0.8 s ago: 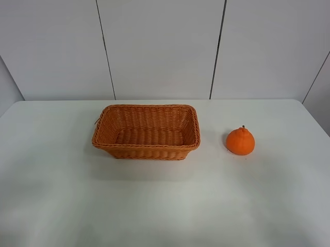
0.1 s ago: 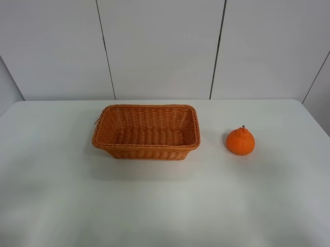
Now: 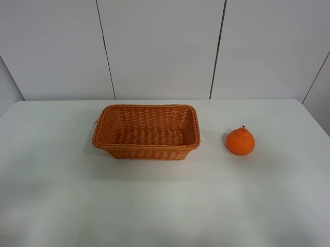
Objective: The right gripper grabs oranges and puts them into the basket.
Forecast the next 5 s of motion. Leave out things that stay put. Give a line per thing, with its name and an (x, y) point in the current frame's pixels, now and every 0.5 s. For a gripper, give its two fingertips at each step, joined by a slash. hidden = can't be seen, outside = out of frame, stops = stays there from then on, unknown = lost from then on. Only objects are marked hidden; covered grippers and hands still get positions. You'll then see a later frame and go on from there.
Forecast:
orange with stem: (240, 141) (240, 141) (240, 141) (240, 141) (240, 142) (244, 123) (249, 97) (240, 67) (198, 86) (152, 115) (151, 127)
black right gripper: outside (292, 124)/(325, 120) (251, 115)/(285, 113) (235, 128)/(267, 125) (229, 144)/(258, 141) (235, 127)/(259, 122) (245, 101)/(261, 93) (236, 71)/(250, 62) (195, 88)/(207, 80) (149, 118)/(158, 109) (144, 126)/(163, 115)

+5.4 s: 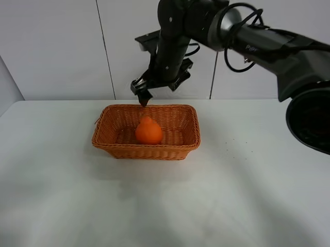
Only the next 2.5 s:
black right gripper: (144, 106)/(173, 90) (196, 80)/(227, 71) (226, 79)/(260, 73) (257, 81)/(294, 79) (301, 163)/(329, 157) outside

